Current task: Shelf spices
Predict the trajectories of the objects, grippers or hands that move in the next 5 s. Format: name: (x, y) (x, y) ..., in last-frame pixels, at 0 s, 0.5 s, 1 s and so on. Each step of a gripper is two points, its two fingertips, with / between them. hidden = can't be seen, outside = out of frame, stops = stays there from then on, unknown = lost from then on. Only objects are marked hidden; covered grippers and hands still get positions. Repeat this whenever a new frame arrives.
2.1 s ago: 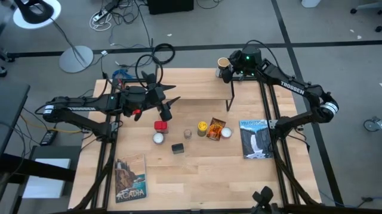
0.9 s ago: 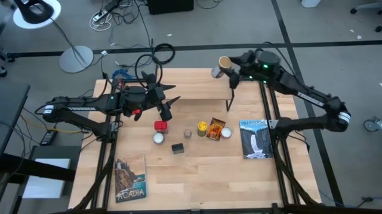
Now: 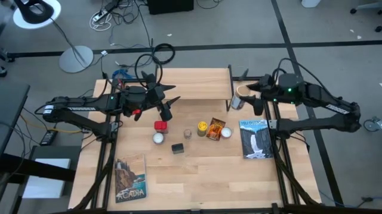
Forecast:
spice bottle with tan lid: (240, 97) (238, 104) (237, 111) (235, 115) (233, 117) (230, 119) stops
robot's left gripper: (176, 86)/(180, 96) (176, 86)/(180, 96) (175, 86)/(180, 96) (175, 86)/(180, 96) (175, 86)/(180, 96) (175, 86)/(180, 96) (175, 87)/(180, 96) (175, 87)/(180, 96) (178, 89)/(183, 98) (179, 90)/(184, 99) (181, 95)/(185, 104)
robot's right gripper: (240, 98)/(244, 88) (234, 108)/(239, 100) (233, 112)/(240, 107) (234, 114)/(241, 109) (230, 117)/(237, 111) (225, 120)/(233, 111) (226, 117)/(234, 109) (228, 102)/(236, 91) (245, 75)/(254, 67) (249, 71)/(249, 70) (255, 66)/(256, 66)

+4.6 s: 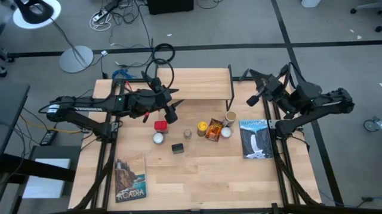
robot's left gripper: (179, 90)/(184, 99) (184, 105)/(186, 116) (186, 138)/(184, 147) (189, 127)/(189, 137) (189, 119)/(190, 133) (191, 125)/(192, 136) (189, 128)/(190, 139) (189, 131)/(190, 140) (186, 128)/(187, 134) (192, 119)/(192, 126) (176, 81)/(179, 88)
robot's right gripper: (249, 70)/(250, 70) (255, 67)/(255, 67) (248, 76)/(248, 76) (247, 85)/(247, 85) (239, 97)/(239, 97) (240, 107)/(240, 107) stops

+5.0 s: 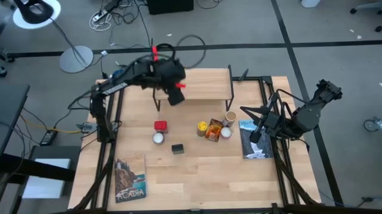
robot's left gripper: (176, 81)/(179, 88) (172, 75)/(177, 78) (164, 65)/(170, 65) (166, 70)/(172, 70) (160, 69)/(166, 70) (162, 68)/(168, 68) (163, 68)/(169, 68) (162, 70)/(172, 70) (162, 71)/(171, 71) stops

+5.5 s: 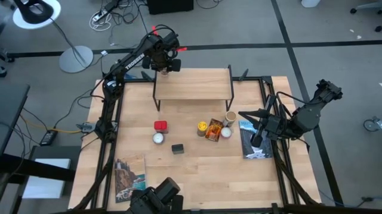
robot's left gripper: (161, 71)/(168, 72) (160, 71)/(169, 72) (162, 70)/(171, 71) (164, 71)/(173, 73) (179, 95)/(184, 101) (174, 124)/(175, 134) (177, 133)/(180, 147) (179, 141)/(181, 155) (177, 142)/(179, 156) (178, 145)/(179, 153) (178, 148)/(178, 152)

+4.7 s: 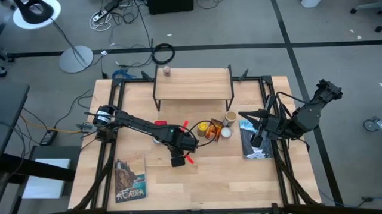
black spice tin: hidden hidden hidden hidden (184, 78) (182, 70) stops
robot's left gripper: (178, 147)/(179, 151) (177, 145)/(178, 150) (182, 127)/(183, 132) (184, 99)/(184, 105) (180, 78)/(181, 83) (179, 66)/(179, 71) (177, 64)/(178, 68) (178, 67)/(178, 71) (178, 66)/(178, 71) (179, 63)/(180, 70) (179, 60)/(180, 67)

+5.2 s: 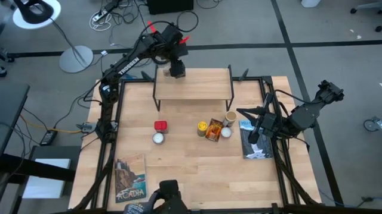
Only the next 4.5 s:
robot's left gripper: (181, 56)/(183, 64) (180, 68)/(181, 72) (177, 73)/(177, 74) (176, 71)/(176, 72) (174, 75)/(174, 75) (185, 79)/(185, 82) (182, 97)/(183, 108) (172, 115)/(172, 127) (169, 117)/(170, 128) (163, 107)/(166, 119)

